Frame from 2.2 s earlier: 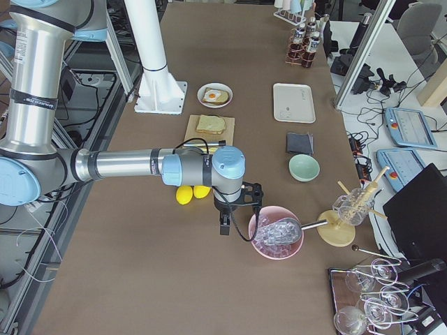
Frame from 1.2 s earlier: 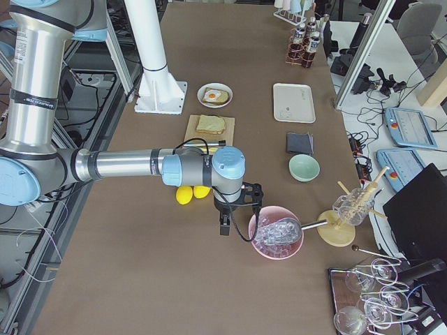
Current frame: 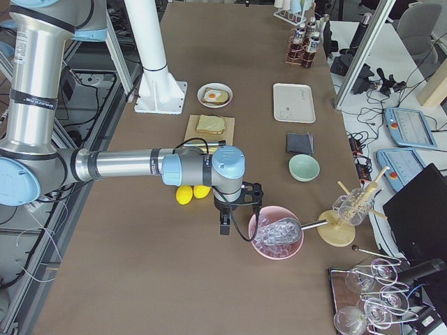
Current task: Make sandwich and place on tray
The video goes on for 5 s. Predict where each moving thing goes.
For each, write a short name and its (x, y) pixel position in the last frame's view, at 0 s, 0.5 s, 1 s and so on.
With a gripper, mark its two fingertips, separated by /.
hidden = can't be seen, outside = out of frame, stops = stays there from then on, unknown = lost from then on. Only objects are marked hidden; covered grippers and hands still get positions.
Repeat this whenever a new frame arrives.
robot's left gripper: (250, 3)/(246, 7) (252, 10)/(248, 13) (260, 20)/(255, 23) (262, 33)/(256, 36) (255, 50)/(251, 55) (249, 60)/(245, 64) (246, 64)/(243, 68) stops
robot's right gripper: (226, 207)/(225, 231) (229, 200)/(229, 223) (232, 188)/(235, 211) (237, 180)/(241, 202) (243, 165)/(244, 185) (236, 141)/(234, 159) (220, 123)/(215, 139) (208, 119)/(204, 134) (206, 121)/(203, 135) (204, 123)/(202, 136) (203, 124)/(200, 136)

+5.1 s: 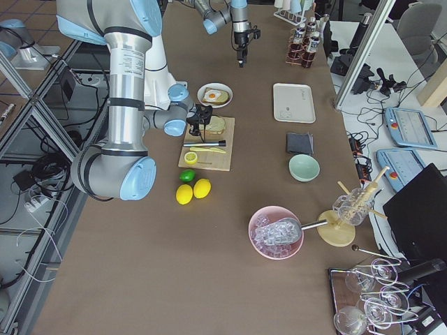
plain bread slice: (211, 124) (212, 118) (212, 112) (213, 105) (214, 97) (215, 90) stops
robot's right gripper: (202, 124)/(200, 135) (201, 128)/(200, 130) (201, 118)/(201, 119) (204, 105)/(204, 106) (206, 92)/(206, 93) (207, 90)/(206, 91) (207, 89)/(207, 90) (207, 90)/(207, 90) (208, 91)/(208, 91) (210, 90)/(209, 95) (221, 90)/(218, 104)

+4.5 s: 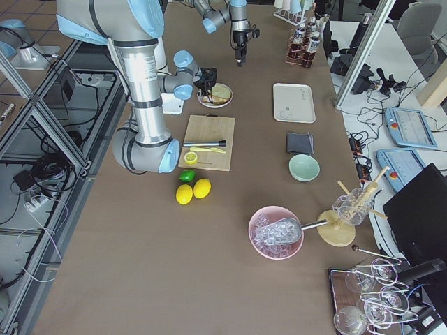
plain bread slice: (217, 91) (217, 91) (217, 91) (217, 91) (217, 91) (217, 91) (217, 91) (216, 91) (224, 89) (234, 87) (258, 87)
white round plate: (215, 95) (215, 95) (215, 95) (215, 95) (215, 95) (215, 95) (215, 95) (213, 95) (222, 93) (232, 91) (255, 90)
bread slice with fried egg: (216, 96) (216, 96) (216, 96) (216, 96) (216, 96) (216, 96) (216, 96) (215, 96) (223, 94) (232, 92) (256, 92)
robot's left gripper: (244, 63)/(240, 67) (243, 64)/(239, 67) (238, 67)/(235, 71) (232, 70)/(228, 75) (223, 77)/(220, 82) (219, 81)/(217, 85) (217, 84)/(216, 87) (217, 86)/(216, 88) (219, 85)/(219, 86) (235, 80)/(235, 80) (257, 78)/(257, 78)
robot's right gripper: (210, 91)/(209, 95) (220, 90)/(217, 103) (241, 112)/(240, 126) (255, 136)/(256, 152) (257, 160)/(261, 178) (256, 164)/(261, 182) (256, 165)/(261, 183) (257, 166)/(261, 184) (256, 167)/(260, 185) (256, 169)/(259, 188) (252, 181)/(254, 203)

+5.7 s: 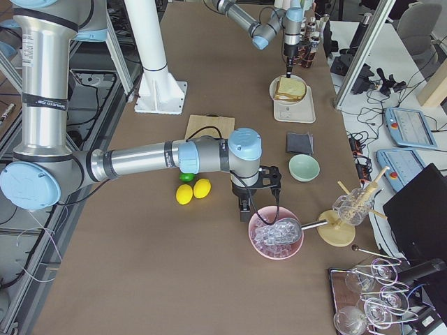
plain bread slice: (291, 87) (294, 91) (295, 95) (294, 97) stops
white round plate: (288, 90) (291, 95) (292, 98) stops
bread slice with fried egg: (288, 92) (292, 96) (293, 100) stops
robot's left gripper: (288, 78)/(288, 78) (294, 82)/(294, 82) (292, 85)/(292, 85) (293, 85)/(293, 85) (294, 82)/(294, 85) (292, 68)/(291, 75) (283, 42)/(281, 46) (283, 8)/(278, 13) outside outside outside
robot's right gripper: (243, 195)/(244, 218) (241, 197)/(242, 220) (240, 198)/(240, 221) (239, 200)/(240, 223) (239, 201)/(239, 225) (236, 205)/(235, 229) (232, 215)/(230, 239) (228, 220)/(224, 244) stops

